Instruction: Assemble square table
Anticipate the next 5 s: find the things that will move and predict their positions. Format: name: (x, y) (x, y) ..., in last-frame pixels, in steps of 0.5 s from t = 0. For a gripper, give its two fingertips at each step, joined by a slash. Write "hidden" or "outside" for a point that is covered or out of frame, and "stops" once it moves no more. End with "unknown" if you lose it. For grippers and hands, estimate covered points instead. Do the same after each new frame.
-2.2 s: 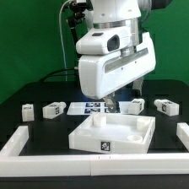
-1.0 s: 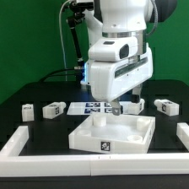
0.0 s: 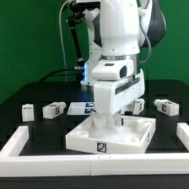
white square tabletop: (113, 133) (104, 134) (104, 135) (116, 135) (127, 137) (138, 138) (146, 140) (150, 142) stops
gripper: (119, 126)/(128, 119) (123, 123)/(124, 122) (123, 123)/(124, 122) (132, 122)/(133, 121) (135, 122)/(135, 122) (139, 123)/(139, 122) (144, 127)/(143, 126) (146, 126)/(145, 126) (148, 131)/(143, 122) (148, 132)/(142, 122) (147, 128)/(143, 118)

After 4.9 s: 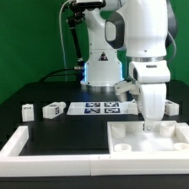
white table leg: (167, 107) (167, 107) (167, 107) (167, 107) (167, 107) (167, 107) (167, 107) (167, 107) (165, 107) (163, 103) (160, 92)
gripper: (148, 131)/(142, 122) (154, 112)/(154, 105) (161, 109)/(170, 103) (170, 107)/(187, 102) (173, 103)/outside (167, 102)/(185, 98) (166, 105)/(184, 101) (160, 109)/(178, 106) (165, 109)/(173, 107) (165, 109)/(173, 107) (160, 88)/(169, 87)

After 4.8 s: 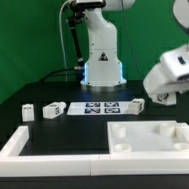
white table leg: (163, 97) (156, 84) (158, 83) (160, 80) (159, 79) (156, 84) (175, 97) (180, 103) (181, 108) (183, 114) (184, 119)
gripper: (166, 99)/(174, 97) (157, 83)/(167, 81) (156, 71)/(167, 69) (157, 74)/(167, 73) (151, 66)/(165, 63) (147, 74)/(161, 73) (172, 87)/(187, 84) (173, 86)/(187, 85) (175, 89)/outside (174, 99)/outside (176, 109)/outside

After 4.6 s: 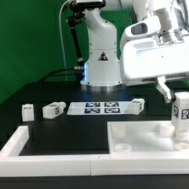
white table leg: (183, 115) (184, 120) (184, 126) (184, 130) (184, 130) (184, 130) (184, 130) (184, 130) (183, 130) (182, 130) (181, 129)
gripper: (175, 103)/outside (177, 111)/outside (176, 115)/outside (169, 117)/outside (167, 118)/outside (169, 114)/outside (163, 117)/outside (163, 119)/outside (165, 125)/outside (173, 123)/outside (173, 124)/outside

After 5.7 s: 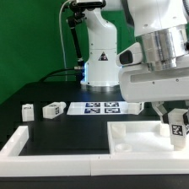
white table leg: (179, 130) (182, 131) (183, 131) (182, 131) (183, 131) (183, 131) (184, 131) (184, 131) (184, 131) (183, 131) (182, 132)
gripper: (170, 123)/(186, 123) (177, 122)/(185, 125) (175, 121)/outside (167, 123)/outside (175, 121)/outside (177, 120)/outside (183, 120)/outside (173, 119)/outside (164, 123)/outside (171, 124)/outside (174, 123)/(187, 125)

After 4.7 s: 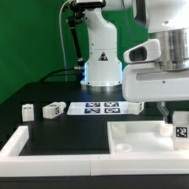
gripper: (174, 123)/outside (175, 122)/(186, 126) (179, 121)/(185, 126) (170, 118)/outside (172, 125)/outside (178, 124)/outside (187, 124)/outside outside outside outside outside

